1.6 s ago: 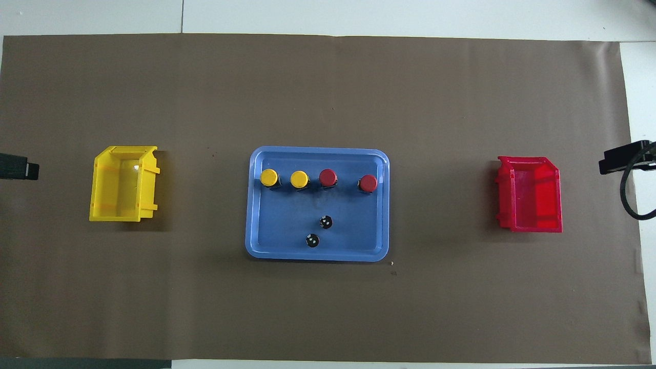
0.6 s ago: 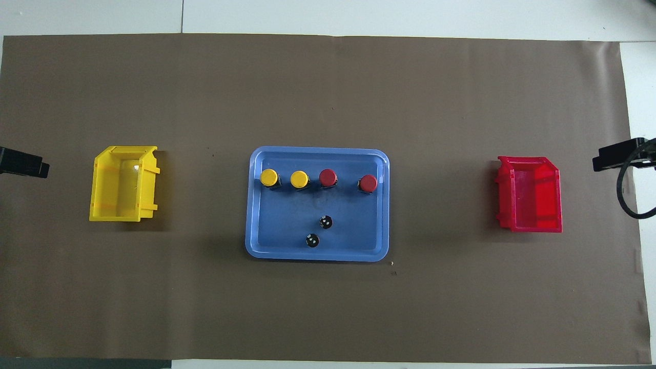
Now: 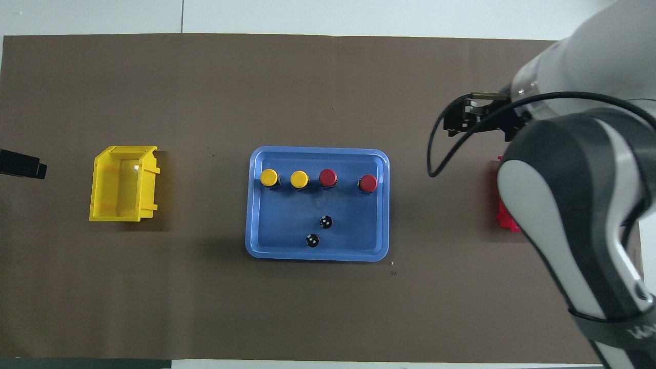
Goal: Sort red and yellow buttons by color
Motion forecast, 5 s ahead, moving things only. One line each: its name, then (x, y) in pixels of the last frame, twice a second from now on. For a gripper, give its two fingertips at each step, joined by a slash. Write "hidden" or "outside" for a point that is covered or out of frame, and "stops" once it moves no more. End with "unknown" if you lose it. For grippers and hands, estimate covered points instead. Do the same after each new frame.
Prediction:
red button: (368, 183) hidden hidden hidden hidden hidden hidden hidden (536, 210) (532, 211) (531, 211)
yellow button: (270, 178) (270, 178) (270, 178) (270, 178) (270, 178) (270, 178) (270, 178) (270, 178) (270, 179) (269, 179) (230, 171)
robot's left gripper: (37, 170)/outside (33, 172)/outside (44, 175)/outside (48, 176)/outside (48, 166)/outside (91, 147)/(37, 148) (288, 165)/(249, 168) (291, 172)/(258, 175) (283, 172)/(254, 175) (277, 174)/(261, 175) (241, 166)/(223, 166)
robot's right gripper: (503, 134)/(451, 130) (397, 154)/(356, 150) (386, 175)/(353, 174) (384, 180)/(357, 179) (380, 183)/(363, 183) (445, 160)/(425, 161) (565, 194)/(544, 196) (568, 205)/(549, 207) (549, 209)/(532, 212) (543, 209)/(526, 212) (546, 207)/(525, 210)

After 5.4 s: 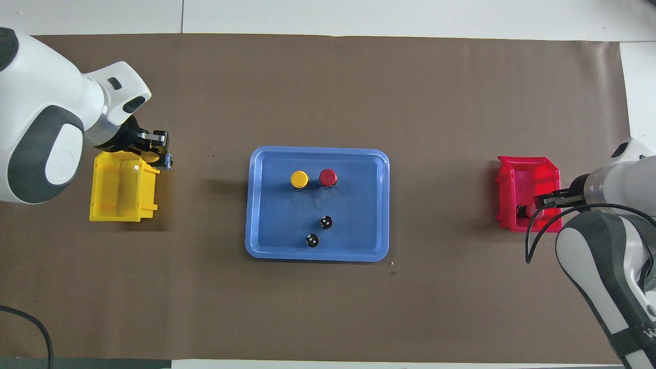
red button: (328, 178) (328, 178) (328, 178) hidden hidden hidden hidden (448, 149) (504, 170) (542, 184) (533, 181)
yellow button: (156, 158) (118, 165) (119, 181) (121, 191) (121, 193) (121, 193) (121, 193) (121, 193) hidden hidden (121, 193)
robot's left gripper: (155, 151)/(136, 149) (111, 157)/(93, 155) (121, 179)/(104, 177) (129, 190)/(108, 188) (123, 186)/(92, 183) (90, 164)/(43, 158) (63, 149)/(9, 143) (134, 148)/(87, 145) (252, 156)/(209, 158) (304, 174)/(264, 177) (316, 174)/(283, 178)
robot's right gripper: (565, 193)/(539, 197) (472, 147)/(434, 147) (378, 151)/(344, 146) (353, 170)/(321, 168) (349, 169)/(318, 167) (349, 174)/(319, 173) (343, 175)/(322, 174) (386, 150)/(368, 150) (548, 166)/(529, 168) (568, 177)/(549, 180) (548, 173)/(531, 175)

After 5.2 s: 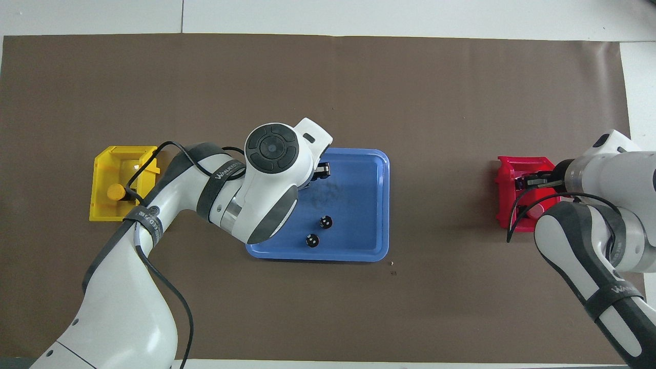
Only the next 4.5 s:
yellow button: hidden (297, 176) (215, 161) (128, 146) (116, 153) (121, 164) (121, 168) (120, 169) stops
robot's left gripper: (313, 175)/(285, 178) (303, 172)/(286, 174) (215, 144)/(195, 145) (104, 131)/(85, 130) (122, 149)/(104, 147) (128, 158)/(111, 157) (121, 167)/(103, 165) (128, 166)/(107, 164) (128, 159)/(100, 157) (102, 139)/(57, 134)
robot's right gripper: (542, 174)/(526, 177) (540, 176)/(523, 179) (548, 172)/(526, 175) (586, 160)/(549, 166) outside/(623, 169) outside/(633, 173) stops

